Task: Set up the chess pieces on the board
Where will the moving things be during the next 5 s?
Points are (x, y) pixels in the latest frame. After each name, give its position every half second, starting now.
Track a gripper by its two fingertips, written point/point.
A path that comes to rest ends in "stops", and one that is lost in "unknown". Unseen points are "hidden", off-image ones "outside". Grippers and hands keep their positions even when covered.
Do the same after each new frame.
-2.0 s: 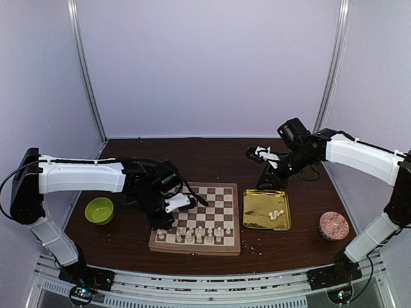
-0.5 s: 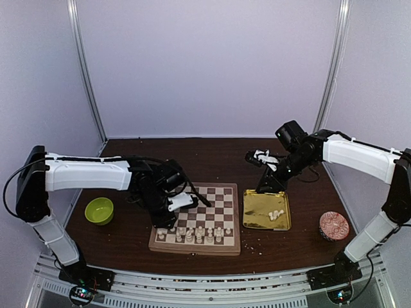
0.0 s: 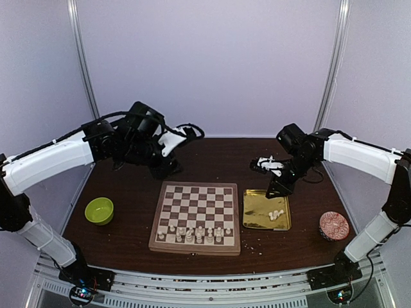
white knight: (272, 216) (272, 216) (272, 216) (269, 218) (267, 218) (266, 210) (254, 196) (229, 199) (220, 202) stops
white rook: (279, 213) (279, 213) (279, 213) (278, 217) (275, 219) (272, 210) (260, 196) (236, 198) (227, 202) stops
robot's left gripper: (174, 158)/(182, 170) (179, 150)/(188, 159) (181, 151)/(190, 160) (184, 153)/(192, 161) (188, 158)/(195, 166) (191, 161)/(198, 169) (192, 160)/(199, 168) (180, 144)/(188, 153) (177, 142)/(186, 151) (179, 146)/(187, 155) (210, 184)/(216, 194)
robot's right gripper: (267, 197)/(269, 191) (274, 215)/(276, 209) (275, 215)/(276, 211) (273, 215)/(274, 214) (270, 215)/(271, 214) (268, 205)/(269, 204) (261, 190)/(262, 189) (225, 196)/(226, 195) (220, 202)/(222, 200) (228, 197)/(231, 192) (254, 182)/(257, 177)

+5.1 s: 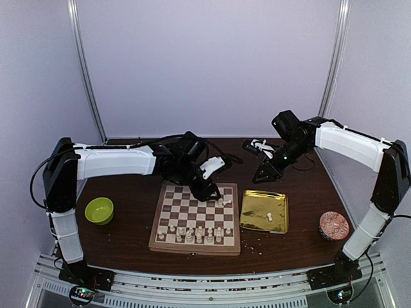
white rook: (227, 203) (227, 203) (228, 201) (230, 197) (231, 195) (231, 196) (233, 195) (240, 192) (244, 201) (239, 226) (231, 239)
robot's left gripper: (213, 188)/(219, 197) (219, 195)/(223, 204) (220, 203)/(221, 205) (221, 197)/(221, 199) (223, 196)/(223, 197) (224, 196)/(224, 198) (225, 196)/(225, 197) (222, 194)/(222, 196) (198, 193)/(198, 194) (196, 199)/(198, 202) (195, 198)/(198, 204)
robot's right gripper: (254, 182)/(256, 177) (257, 178)/(260, 173) (257, 179)/(259, 175) (250, 187)/(253, 184) (241, 189)/(243, 190) (234, 194)/(236, 196) (234, 194)/(235, 196) (237, 194)/(238, 195) (251, 188)/(252, 186) (243, 228)/(242, 225) (232, 240)/(231, 237)

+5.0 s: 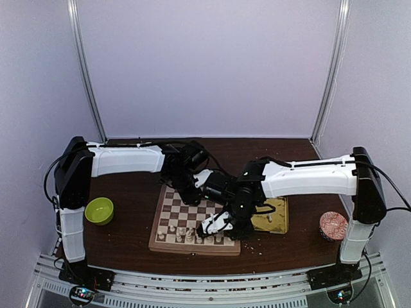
white knight: hidden hidden hidden hidden hidden hidden hidden (197, 204) (182, 202) (172, 218) hidden
robot's left gripper: (195, 198)/(198, 204) (195, 198)/(198, 204) (195, 198)/(198, 204) (195, 198)/(198, 204) (195, 198)/(198, 204) (196, 200)/(199, 205) (199, 199)/(200, 201) (201, 200)/(202, 202) (187, 194)/(188, 196) (172, 216)/(172, 218) (174, 228)/(174, 230)
robot's right gripper: (233, 239)/(232, 236) (231, 243)/(230, 239) (232, 242)/(230, 237) (230, 242)/(229, 236) (231, 239)/(229, 232) (258, 216)/(258, 210) (257, 216)/(258, 211) (257, 215)/(258, 210) (256, 182)/(257, 177) (256, 188)/(257, 184) (256, 188)/(257, 184)

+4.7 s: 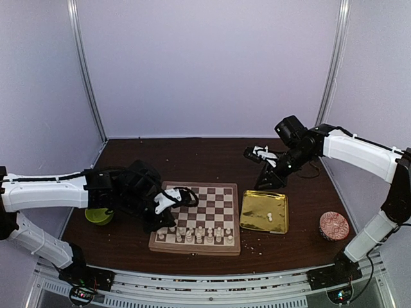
robot's left gripper: (174, 222)/(174, 224) (174, 231)/(174, 233) (173, 235)/(174, 237) (173, 232)/(174, 236) (167, 218)/(169, 225) (168, 145)/(182, 161) (164, 142)/(177, 154) stops
robot's right gripper: (256, 188)/(257, 184) (256, 189)/(257, 184) (256, 190)/(257, 185) (255, 191)/(257, 186) (259, 190)/(261, 185) (274, 175)/(281, 158) (279, 207)/(276, 195) (273, 215)/(269, 206) (270, 219)/(266, 211) (266, 220)/(263, 214) (269, 219)/(267, 214)

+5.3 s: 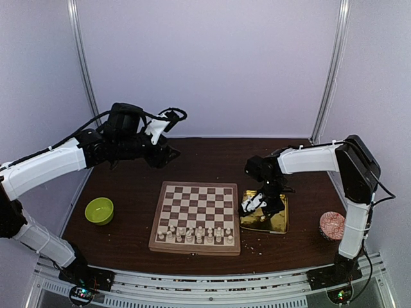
white pawn: (263, 218) (263, 202) (248, 189) (249, 188) (249, 190) (250, 192) (212, 191) (172, 209) (161, 225) (163, 229) (163, 229)
robot's left gripper: (168, 142)/(179, 154) (172, 147)/(183, 158) (212, 174)/(218, 185) (240, 183)/(245, 192) (247, 184)/(250, 190) (250, 187)/(251, 188) (217, 185)/(218, 187) (164, 207)/(165, 208) (160, 218)/(161, 219) (163, 223)/(164, 224) (163, 224)/(165, 225)
robot's right gripper: (268, 218)/(267, 215) (264, 206)/(264, 203) (251, 194)/(251, 193) (251, 193)/(251, 192) (252, 194)/(252, 193) (253, 195)/(252, 193) (260, 195)/(259, 190) (262, 194)/(261, 189) (263, 196)/(261, 191) stops

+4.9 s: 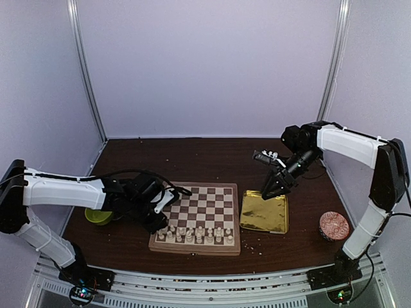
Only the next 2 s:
robot's left gripper: (163, 224)/(165, 225) (159, 222)/(164, 226) (157, 189)/(168, 198) (121, 104)/(145, 112) (115, 125)/(141, 133)
robot's right gripper: (264, 198)/(262, 193) (264, 199)/(262, 194) (264, 188)/(264, 182) (293, 107)/(314, 99) (297, 122)/(320, 119)

